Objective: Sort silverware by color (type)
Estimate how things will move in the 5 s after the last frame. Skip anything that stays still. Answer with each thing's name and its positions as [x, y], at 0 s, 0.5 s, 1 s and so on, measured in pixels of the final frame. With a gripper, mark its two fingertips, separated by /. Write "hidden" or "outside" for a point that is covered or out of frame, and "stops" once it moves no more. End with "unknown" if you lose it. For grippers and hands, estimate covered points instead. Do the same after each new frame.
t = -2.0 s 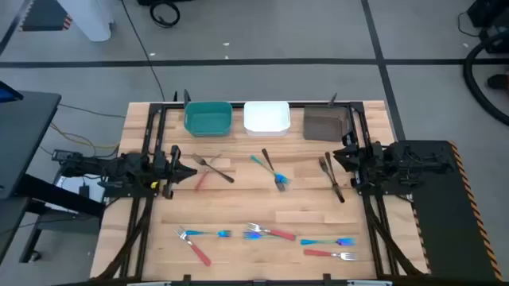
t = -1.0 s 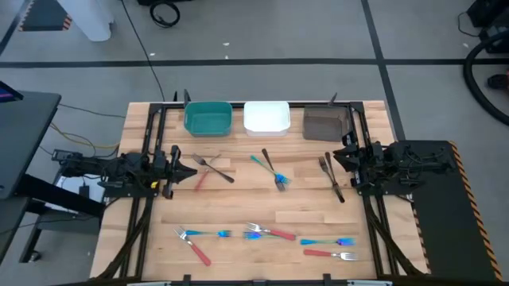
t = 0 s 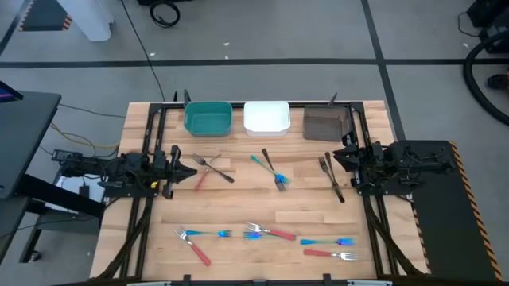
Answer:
robot's right gripper: [335, 155]/[334, 151] [335, 155]/[334, 151] [335, 155]/[334, 151] [335, 155]/[334, 151] [335, 155]/[334, 151] [335, 155]/[334, 151] [335, 155]/[334, 151] [335, 155]/[334, 151] [335, 154]/[335, 151] [344, 150]/[343, 146] [358, 142]/[357, 139]

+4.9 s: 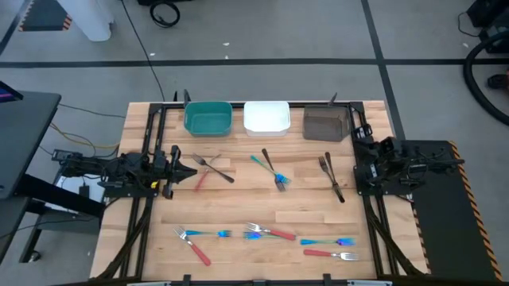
robot's right gripper: [357, 143]/[355, 139] [356, 141]/[355, 137] [346, 137]/[346, 134] [341, 137]/[343, 130] [328, 129]/[332, 124] [312, 152]/[315, 147] [312, 163]/[315, 159] [329, 155]/[334, 152] [337, 160]/[343, 158] [334, 169]/[340, 166] [331, 171]/[336, 168]

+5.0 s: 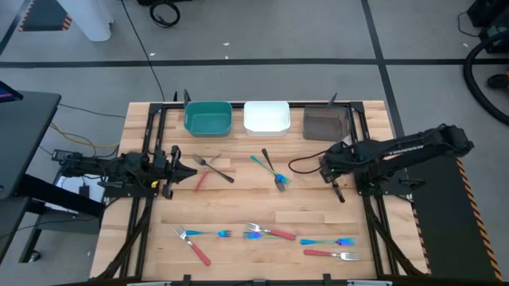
dark metal fork: [332, 172] [332, 172] [332, 172] [334, 173] [336, 175] [334, 170] [333, 148] hidden hidden hidden hidden
robot's right gripper: [331, 171]/[336, 168] [329, 174]/[334, 171] [330, 174]/[336, 171] [331, 174]/[335, 172] [333, 172]/[334, 172] [330, 166]/[330, 166] [324, 133]/[324, 133] [324, 116]/[325, 116] [323, 119]/[323, 119] stops

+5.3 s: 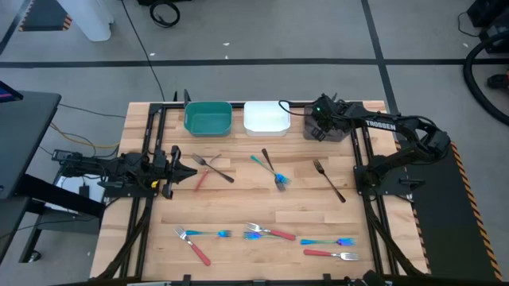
robot's left gripper: [197, 171]/[196, 173] [197, 171]/[196, 173] [197, 171]/[196, 173] [196, 171]/[196, 172] [196, 170]/[195, 171] [195, 169]/[195, 170] [195, 168]/[195, 169] [195, 164]/[195, 165] [195, 165]/[195, 166] [195, 164]/[195, 166] [196, 157]/[196, 159]
robot's right gripper: [322, 122]/[325, 119] [314, 119]/[317, 116] [295, 144]/[297, 140] [277, 139]/[279, 134] [276, 140]/[278, 134] [272, 141]/[274, 136] stops

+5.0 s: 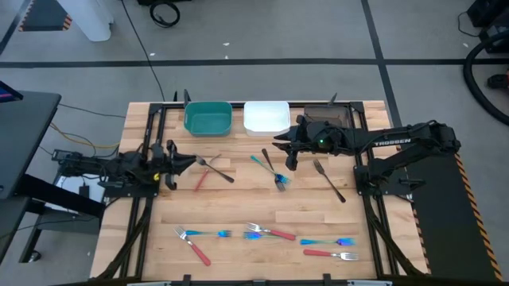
robot's left gripper: [196, 157]/[196, 159] [200, 153]/[201, 156] [210, 170]/[210, 174] [218, 181]/[218, 185] [224, 191]/[223, 195] [230, 175]/[231, 179] [233, 157]/[233, 161] [226, 190]/[226, 194] [213, 213]/[212, 218] [214, 226]/[213, 230] [211, 232]/[211, 235]
robot's right gripper: [272, 144]/[274, 138] [273, 143]/[274, 138] [273, 143]/[274, 138] [276, 147]/[277, 141] [278, 142]/[279, 137] [300, 101]/[304, 96] [311, 94]/[315, 89] [296, 119]/[300, 115] [284, 145]/[287, 140] [281, 148]/[283, 143] [281, 150]/[283, 145]

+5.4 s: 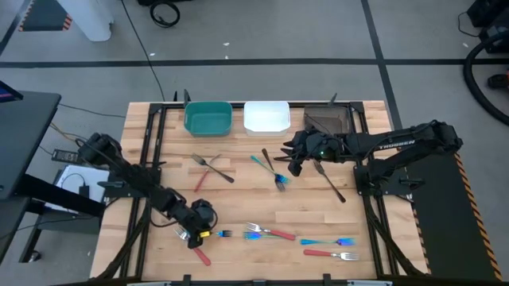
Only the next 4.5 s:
iridescent blue fork: [209, 233] [209, 229] [211, 228] [213, 226] [215, 224] [216, 223] [216, 222] [213, 198] [207, 157] [201, 120]
robot's left gripper: [211, 231]/[211, 235] [208, 224]/[209, 228] [211, 228]/[211, 228] [217, 223]/[217, 223] [215, 228]/[215, 229] [214, 225]/[214, 228] [214, 223]/[214, 223] [221, 214]/[221, 214] [216, 163]/[216, 163] [203, 119]/[203, 119]

